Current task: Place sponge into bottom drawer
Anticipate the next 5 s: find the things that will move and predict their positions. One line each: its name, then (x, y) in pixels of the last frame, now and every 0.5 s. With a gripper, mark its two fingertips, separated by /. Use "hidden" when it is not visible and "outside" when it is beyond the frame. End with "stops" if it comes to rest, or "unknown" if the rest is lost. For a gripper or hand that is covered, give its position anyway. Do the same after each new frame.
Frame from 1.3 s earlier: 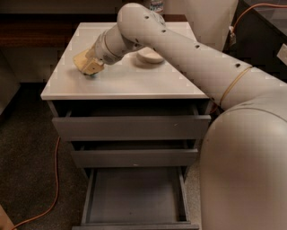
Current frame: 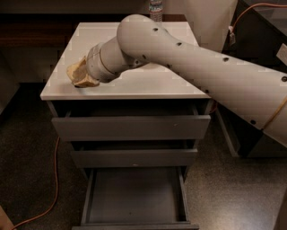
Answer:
yellow sponge: (78, 75) (79, 84) (81, 93) (86, 104) (98, 121) (102, 126) (112, 136) (124, 147) (136, 159) (139, 161) (141, 163)
robot gripper with beige fingers: (74, 84)/(69, 71) (79, 95)/(75, 82) (83, 105)/(81, 93) (90, 117)/(88, 106) (103, 133)/(100, 123) (108, 139)/(105, 129) (118, 149)/(114, 140) (129, 160)/(125, 152) (141, 172)/(136, 164) (143, 173)/(138, 165) (145, 175)/(139, 167)

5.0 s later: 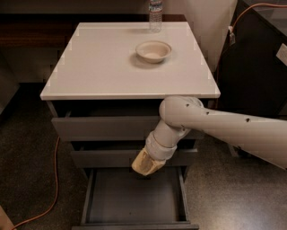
yellow sponge: (141, 163) (148, 168) (152, 173) (150, 177) (148, 181) (147, 187) (145, 191) (142, 194) (138, 197) (135, 200) (134, 202)
robot gripper with beige fingers: (145, 175)/(139, 167) (150, 179)/(145, 171) (153, 182)/(148, 174) (151, 187)/(147, 179) (150, 192)/(145, 183) (148, 197)/(144, 188) (147, 201)/(143, 191) (143, 205)/(140, 196) (139, 209)/(137, 199) (138, 212)/(133, 200) (140, 215)/(131, 198)

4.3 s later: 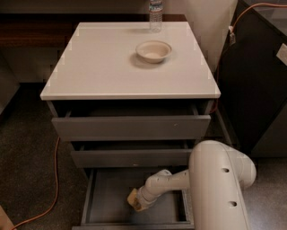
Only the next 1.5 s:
robot gripper with beige fingers: (137, 211)/(134, 200) (139, 214)/(132, 198) (141, 217)/(130, 197) (143, 220)/(128, 195)

